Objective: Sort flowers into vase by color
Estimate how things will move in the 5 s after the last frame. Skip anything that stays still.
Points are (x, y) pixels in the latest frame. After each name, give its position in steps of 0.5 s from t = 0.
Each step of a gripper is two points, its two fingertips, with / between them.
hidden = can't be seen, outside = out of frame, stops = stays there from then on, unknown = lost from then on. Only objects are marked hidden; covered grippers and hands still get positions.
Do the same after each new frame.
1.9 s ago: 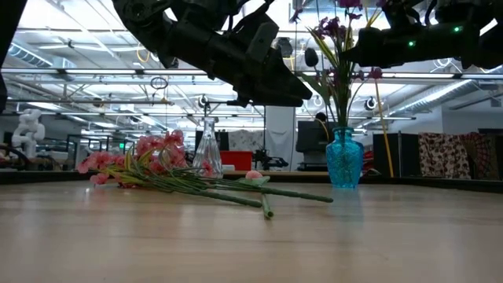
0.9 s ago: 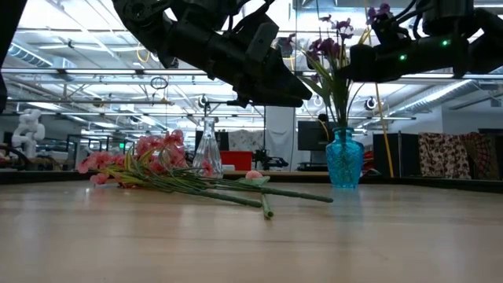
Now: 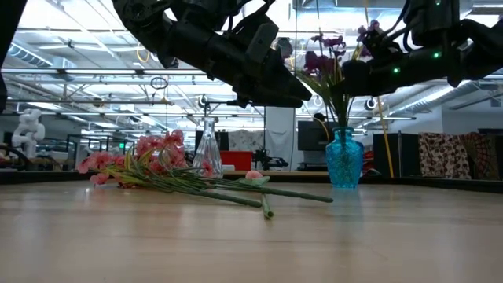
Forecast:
pink flower bunch: (208, 173) (208, 173) (208, 173) (208, 173) (208, 173) (208, 173) (208, 173) (208, 173) (208, 173) (211, 174) (223, 177)
robot's left gripper: (302, 103)/(310, 96) (302, 103)/(310, 96) (302, 104)/(310, 97) (301, 106)/(309, 99) (301, 106)/(309, 99) (301, 106)/(309, 99) (279, 126)/(286, 120) (240, 156)/(250, 148) (185, 175)/(202, 171) (140, 167)/(166, 164) (149, 173)/(176, 169)
robot's right gripper: (332, 90)/(332, 90) (332, 96)/(333, 96) (332, 94)/(338, 94) (333, 79)/(346, 81) (342, 70)/(356, 74) (356, 64)/(366, 73) (372, 62)/(371, 84) (364, 92)/(361, 110) (351, 113)/(350, 128) (358, 109)/(348, 124) (359, 110)/(347, 123)

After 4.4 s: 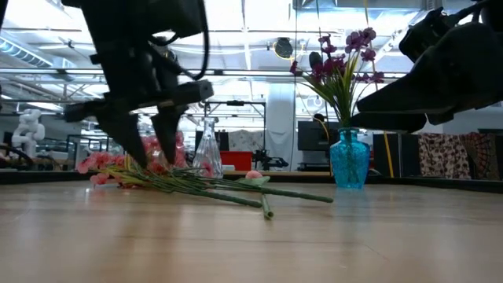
pink flower bunch: (161, 179) (156, 178) (150, 178) (139, 174) (127, 132) (150, 82) (167, 62) (179, 49) (188, 34) (206, 17) (233, 3)
pink flower bunch: (208, 173) (220, 176) (232, 179) (241, 182) (238, 182) (241, 183) (243, 183) (260, 184) (273, 183) stops
pink tulip: (259, 190) (267, 191) (275, 191) (282, 191) stops
robot's left gripper: (147, 166)/(172, 163) (147, 172)/(173, 168) (148, 189)/(169, 188) (147, 185)/(149, 185) (118, 132)/(120, 132) (153, 83)/(154, 83) (158, 57)/(158, 57) (164, 36)/(164, 35) (164, 36)/(165, 36) (168, 17)/(169, 17) outside
robot's right gripper: (356, 109)/(347, 124) (359, 110)/(347, 123) (358, 105)/(346, 120) (358, 106)/(346, 120) (358, 106)/(346, 120) (346, 79)/(338, 103) (317, 58)/(314, 86) (290, 81)/(293, 98) (234, 164)/(235, 164) (231, 185)/(231, 185) (218, 92)/(219, 93)

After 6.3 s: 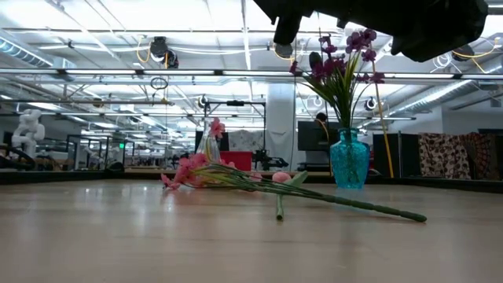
pink flower bunch: hidden hidden (215, 3) (221, 7) (224, 10) (222, 10) (216, 9) (210, 8) (208, 15) (207, 23) (205, 32)
robot's left gripper: outside outside outside outside outside outside outside outside outside (203, 9)/(203, 8) (201, 14)/(201, 13)
robot's right gripper: outside outside outside (219, 3)/(219, 3) (218, 14)/(218, 14) (217, 22)/(217, 23) (219, 52)/(223, 66) (223, 76)/(228, 88) (229, 96)/(237, 104) (243, 112)/(254, 116) (244, 116)/(255, 121)

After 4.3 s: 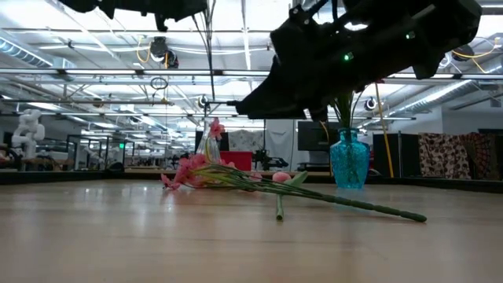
pink flower bunch: (207, 20) (206, 28) (204, 37) (205, 47) (208, 58) (208, 69) (208, 79) (209, 85) (210, 90) (211, 96) (210, 99)
robot's left gripper: (207, 4)/(207, 4) (201, 12)/(201, 12) (198, 18)/(198, 18) (203, 28)/(204, 28) (210, 39)/(210, 38) (218, 55)/(218, 54) (210, 62)/(210, 62) (211, 69)/(212, 68) (211, 76)/(214, 74) (213, 83)/(216, 81) (204, 85)/(213, 80)
robot's right gripper: (237, 109)/(246, 115) (244, 115)/(255, 119) (243, 115)/(255, 121) (243, 115)/(256, 121) (244, 115)/(256, 121) (246, 121)/(258, 125) stops

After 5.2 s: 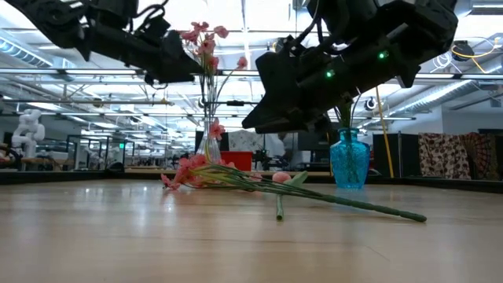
pink flower bunch: (269, 182) (269, 182) (269, 182) (269, 182) (269, 182) (269, 182) (269, 182) (269, 185) (257, 136) (246, 88) (234, 39)
robot's left gripper: (196, 78)/(205, 71) (178, 75)/(186, 66) (173, 84)/(177, 71) (165, 92)/(165, 77) (161, 101)/(156, 86) (152, 112)/(142, 99) (154, 115)/(145, 103) (155, 114)/(146, 101) (155, 115)/(146, 101) (154, 116)/(145, 102) (165, 98)/(156, 81)
robot's right gripper: (243, 126)/(255, 131) (239, 127)/(250, 134) (228, 121)/(246, 130) (229, 127)/(254, 138) (215, 161)/(246, 172) (225, 168)/(257, 175) (222, 187)/(253, 191) (230, 187)/(245, 190) (233, 187)/(233, 188) (222, 139)/(222, 139) (211, 26)/(212, 26)

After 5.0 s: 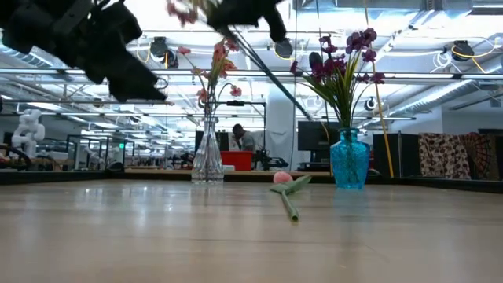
pink flower bunch: (234, 39) (202, 11) (193, 30) (192, 30) (192, 28) (192, 27) (192, 26) (192, 24) (192, 22) (192, 25) (193, 38)
robot's left gripper: (165, 98)/(156, 81) (189, 56)/(184, 35) (199, 67)/(191, 46) (191, 83)/(181, 66) (198, 63)/(184, 39) (206, 67)/(200, 54) (203, 66)/(202, 64) (201, 79)/(196, 70) (200, 83)/(195, 74) (200, 84)/(200, 83) (193, 109)/(193, 108)
robot's right gripper: (211, 26)/(212, 26) outside outside outside outside outside outside outside outside outside outside

